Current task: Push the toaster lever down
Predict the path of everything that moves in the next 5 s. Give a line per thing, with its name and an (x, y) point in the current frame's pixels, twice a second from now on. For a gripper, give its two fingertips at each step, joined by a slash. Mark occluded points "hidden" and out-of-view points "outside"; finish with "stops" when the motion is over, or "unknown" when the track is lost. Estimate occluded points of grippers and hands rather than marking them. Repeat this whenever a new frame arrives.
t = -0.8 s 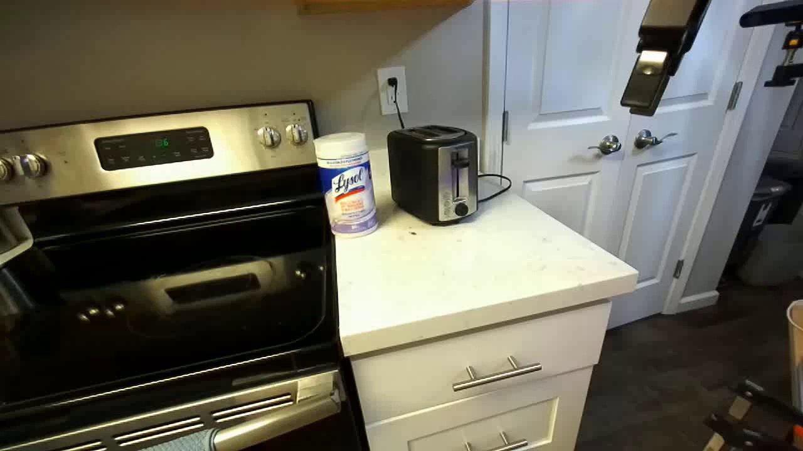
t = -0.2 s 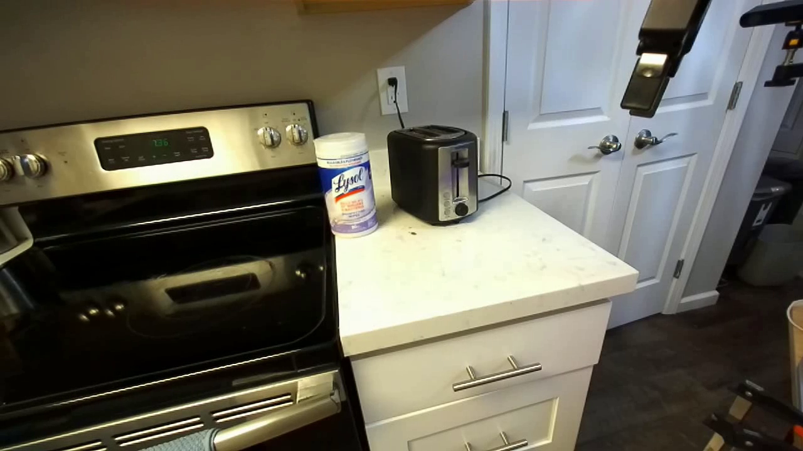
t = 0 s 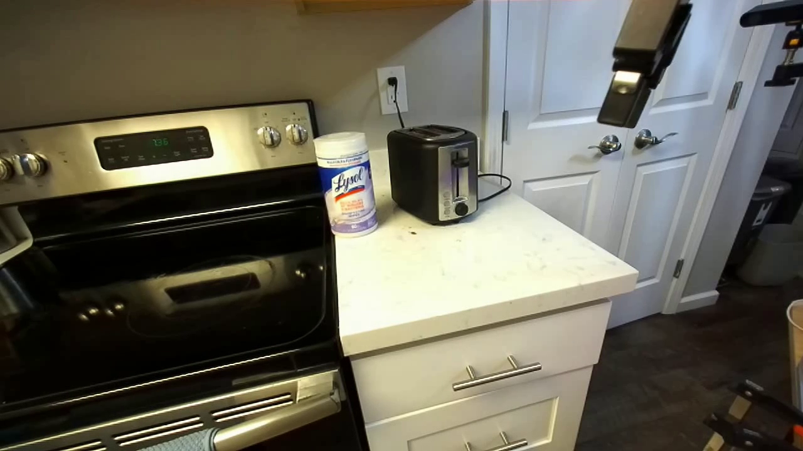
black toaster lever: (460, 162) (460, 162) (460, 162) (460, 162) (460, 162) (460, 162) (460, 162) (460, 163) (460, 167) (460, 171) (459, 184)
black two-finger gripper: (611, 121)/(625, 125) (481, 146)/(529, 150) (449, 138)/(501, 147) (459, 144)/(509, 152) (469, 150)/(517, 158) (465, 154)/(492, 159) (463, 151)/(473, 153) (459, 159)/(464, 161) (460, 164)/(465, 165) (460, 169)/(465, 170) (459, 182)/(464, 183)

